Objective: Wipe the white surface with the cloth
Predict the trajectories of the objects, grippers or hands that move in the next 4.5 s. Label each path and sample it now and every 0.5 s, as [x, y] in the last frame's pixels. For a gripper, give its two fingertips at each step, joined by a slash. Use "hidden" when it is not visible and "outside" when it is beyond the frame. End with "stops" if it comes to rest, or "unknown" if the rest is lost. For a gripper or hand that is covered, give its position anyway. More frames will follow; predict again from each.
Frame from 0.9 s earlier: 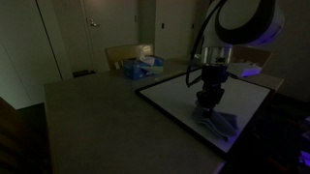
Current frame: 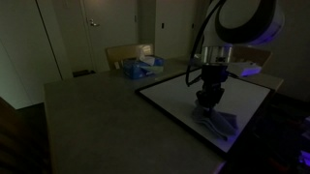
blue-gray cloth: [216, 121] [235, 101] [239, 98] [242, 96] [246, 93] [252, 90] [253, 87] [252, 84] stops
gripper: [208, 115]/[207, 115] [229, 96]/[228, 97] [234, 93]/[232, 94] [234, 92]/[232, 93] [241, 90]/[240, 90] [247, 86]/[246, 87] [247, 84]/[246, 84] [247, 82]/[246, 82] [253, 77]/[246, 81] [269, 59]/[253, 67]

